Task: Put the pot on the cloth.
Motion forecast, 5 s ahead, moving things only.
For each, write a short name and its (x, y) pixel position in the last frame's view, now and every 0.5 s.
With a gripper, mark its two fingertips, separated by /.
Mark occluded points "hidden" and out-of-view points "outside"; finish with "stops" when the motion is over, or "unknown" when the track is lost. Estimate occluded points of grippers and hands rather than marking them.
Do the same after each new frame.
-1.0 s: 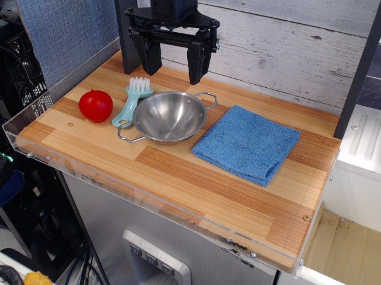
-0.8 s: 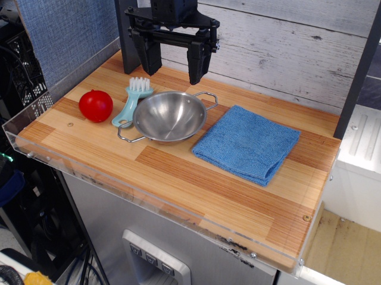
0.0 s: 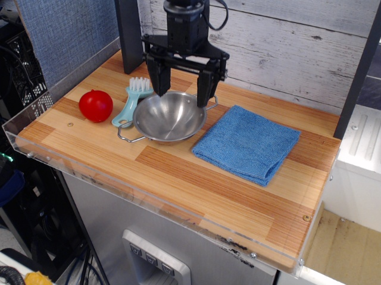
silver pot with two handles: (170, 117) (170, 117) (170, 117) (168, 117) (158, 118) (143, 100) (180, 83) (211, 102) (202, 119) (230, 123) (229, 131)
folded blue cloth: (246, 144) (246, 144) (246, 144) (243, 144) (235, 143) (235, 143) (235, 143) (235, 143) (235, 143) (233, 143) (227, 141)
black robot gripper: (161, 96)/(202, 107) (167, 113)/(206, 125) (170, 132)/(207, 145) (177, 136)/(202, 146) (180, 131)/(190, 136) (160, 100)/(171, 104) (201, 81)/(211, 85) (234, 108)/(245, 112) (223, 125)/(233, 129) (253, 132)/(264, 137) (255, 144)/(265, 149)

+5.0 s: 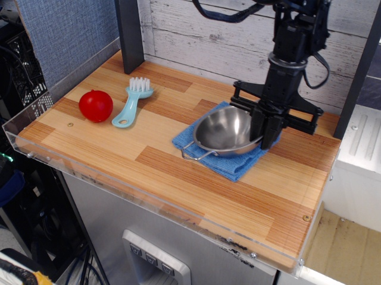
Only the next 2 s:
silver pot with two handles: (229, 131) (215, 129) (218, 129) stops
folded blue cloth: (227, 141) (214, 138) stops
black robot gripper: (255, 144)/(265, 149) (231, 133)/(252, 139) (213, 66)/(262, 73) (189, 41)/(241, 46) (181, 45)/(235, 55)

